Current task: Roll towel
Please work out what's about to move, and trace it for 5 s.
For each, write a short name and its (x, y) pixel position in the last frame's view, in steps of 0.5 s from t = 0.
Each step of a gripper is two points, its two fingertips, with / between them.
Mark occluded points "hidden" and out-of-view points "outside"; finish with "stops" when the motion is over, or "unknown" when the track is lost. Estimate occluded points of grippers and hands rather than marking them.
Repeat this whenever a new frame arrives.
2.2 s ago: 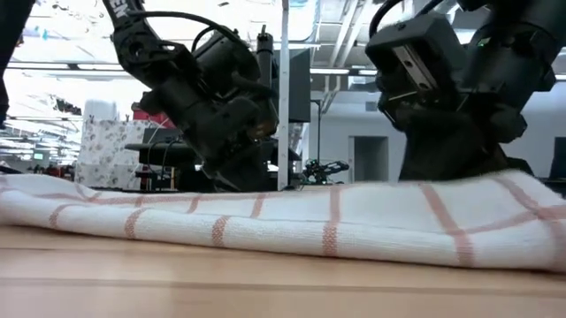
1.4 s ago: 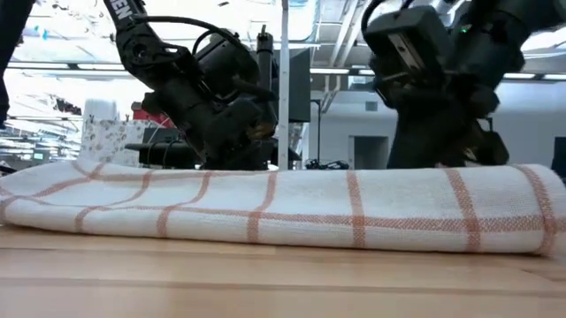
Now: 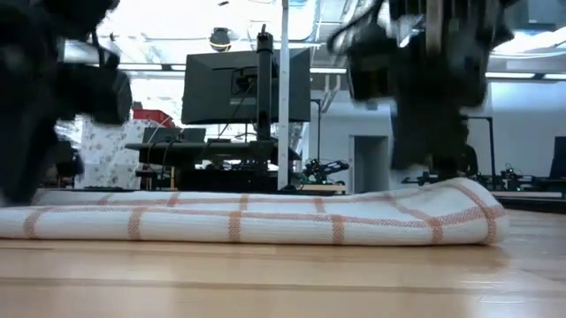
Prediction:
white towel with red stripes: (261, 216) (261, 216) (261, 216) (261, 216) (261, 216) (261, 216) (258, 216) (251, 215) (243, 215) (255, 200) (271, 168)
robot's left gripper: (13, 196)/(2, 183) outside outside (34, 73)/outside (14, 217)/outside (70, 204)/(35, 240) (68, 207)/(32, 243) (68, 209)/(33, 245) (58, 224)/(43, 242) outside outside
robot's right gripper: (397, 167)/(397, 167) outside outside (468, 58)/(445, 66) (450, 92)/(435, 97) (458, 117)/(435, 114) (444, 233)/(416, 201) (387, 239)/(373, 206) (390, 263)/(383, 249) (466, 220)/(465, 220) outside

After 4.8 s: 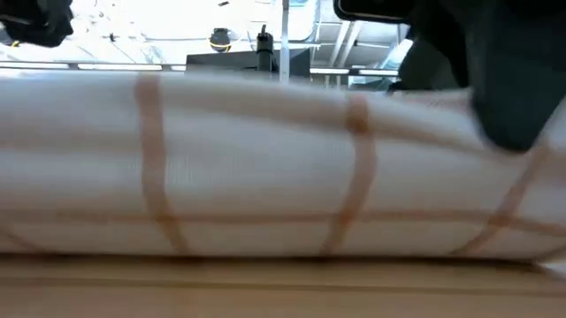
white towel with red stripes: (274, 168) (267, 168) (248, 201) (235, 211) (233, 201) (233, 201) (234, 203) (225, 201) (225, 201) (225, 201) (240, 206)
robot's left gripper: outside outside outside (6, 208)/outside (92, 122)/(82, 110) outside (51, 189)/(44, 181) (80, 108)/(69, 88) (66, 109)/(52, 86) (43, 117)/(25, 94) (31, 190)/(11, 179)
robot's right gripper: (564, 163)/(563, 163) (425, 128)/(425, 128) (375, 201)/(375, 201) (365, 215)/(364, 225) (329, 90)/(330, 112) (333, 186)/(333, 187) (402, 248)/(402, 248) (331, 138)/(331, 138) (252, 127)/(252, 128) (257, 165)/(257, 165) (267, 183)/(267, 183)

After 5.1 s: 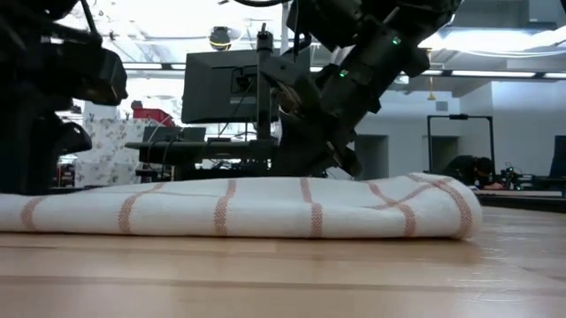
white towel with red stripes: (243, 208) (245, 207) (252, 209) (258, 210) (260, 211) (261, 212) (264, 213) (276, 217) (278, 217) (264, 213) (250, 209)
robot's left gripper: (36, 201)/(17, 193) (65, 204)/(53, 197) (80, 203)/(70, 198) (85, 193)/(76, 186) (81, 167)/(72, 156) (109, 137)/(96, 124) (130, 172)/(119, 164) (99, 196)/(95, 184) (163, 121)/(161, 93) (168, 214)/(168, 211) (125, 206)/(128, 206)
robot's right gripper: (269, 185)/(269, 186) (299, 206)/(299, 206) (291, 229)/(291, 229) (301, 219)/(301, 219) (312, 184)/(312, 184) (330, 116)/(332, 121) (316, 119)/(328, 150) (454, 236)/(449, 250) (484, 32)/(463, 84) (391, 58)/(393, 94) (367, 142)/(374, 152)

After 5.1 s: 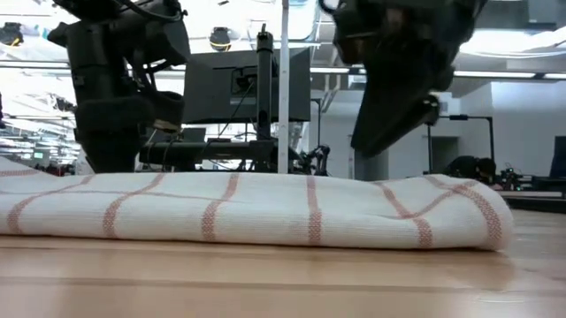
white towel with red stripes: (248, 208) (248, 208) (258, 209) (274, 203) (270, 204) (270, 204) (268, 206) (255, 211) (244, 209) stops
robot's left gripper: (125, 206)/(128, 206) (127, 205)/(130, 205) (127, 205)/(129, 205) (121, 205)/(123, 206) (122, 205)/(123, 207) (148, 145)/(143, 137) (30, 145)/outside outside (15, 126)/outside outside outside
robot's right gripper: (359, 148)/(364, 156) (377, 156)/(374, 166) (388, 195)/(382, 206) (438, 180)/(416, 204) (394, 165)/(384, 191) (374, 30)/(369, 70) (447, 162)/(447, 162) (443, 232)/(443, 232) outside outside outside

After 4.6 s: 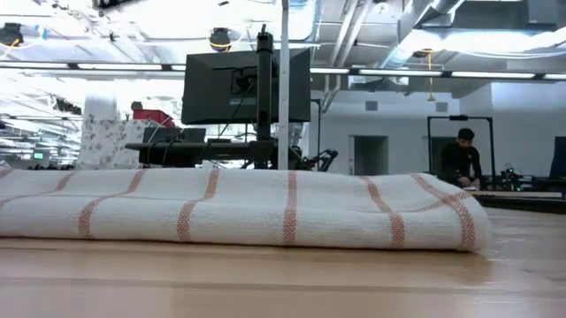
white towel with red stripes: (242, 208) (242, 208) (242, 208) (242, 208) (242, 208) (242, 208) (242, 208) (234, 206) (225, 204) (230, 198) (242, 180)
robot's left gripper: outside outside outside outside (36, 198)/outside (45, 206)/outside (43, 207)/outside (68, 204)/(24, 248) (70, 213)/(50, 241) outside outside
robot's right gripper: outside outside (425, 62)/(399, 77) (438, 110)/(414, 119) (439, 110)/(414, 119) (396, 136)/(383, 139) (406, 248)/(375, 203) (362, 232)/(352, 193) (363, 246)/(354, 218) (417, 228)/(417, 227) (462, 128)/(462, 128)

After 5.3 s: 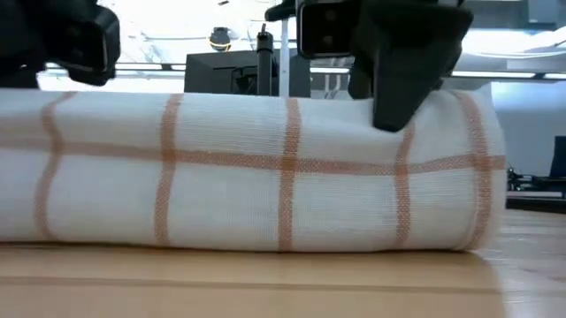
white towel with red stripes: (249, 170) (246, 178) (242, 185) (239, 193) (239, 195) (263, 208) stops
robot's left gripper: outside outside (32, 181)/(20, 172) (68, 90)/(57, 74) outside (16, 215)/(11, 212) (56, 125)/(51, 116) (123, 47)/(110, 11) (100, 18)/outside (56, 164)/(1, 172) (77, 195)/(37, 217)
robot's right gripper: (405, 138)/(404, 139) (363, 193)/(363, 193) (394, 200)/(393, 207) (363, 86)/(361, 107) (392, 173)/(392, 173) (476, 248)/(476, 248) (437, 110)/(437, 110) outside outside (470, 108)/(437, 116) (450, 120)/(429, 129)

